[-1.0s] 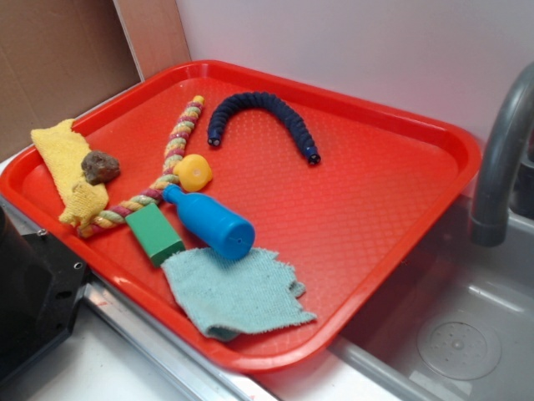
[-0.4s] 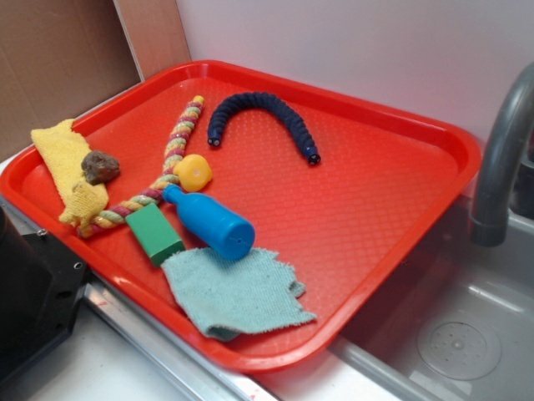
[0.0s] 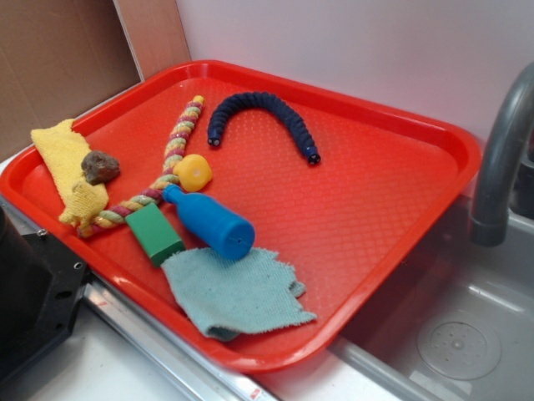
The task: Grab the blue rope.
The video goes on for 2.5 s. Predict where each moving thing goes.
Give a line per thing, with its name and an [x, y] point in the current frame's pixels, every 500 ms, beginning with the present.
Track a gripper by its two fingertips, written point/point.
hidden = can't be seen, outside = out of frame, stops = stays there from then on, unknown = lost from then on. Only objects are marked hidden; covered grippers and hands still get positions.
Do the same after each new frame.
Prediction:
dark blue rope: [264, 116] [264, 116] [263, 117] [259, 118] [255, 119] [239, 118]
robot's right gripper: outside [175, 33]/[242, 31] [251, 94]/[315, 91] [288, 121]/[351, 112] [264, 152]/[303, 148] [238, 117]/[262, 120]

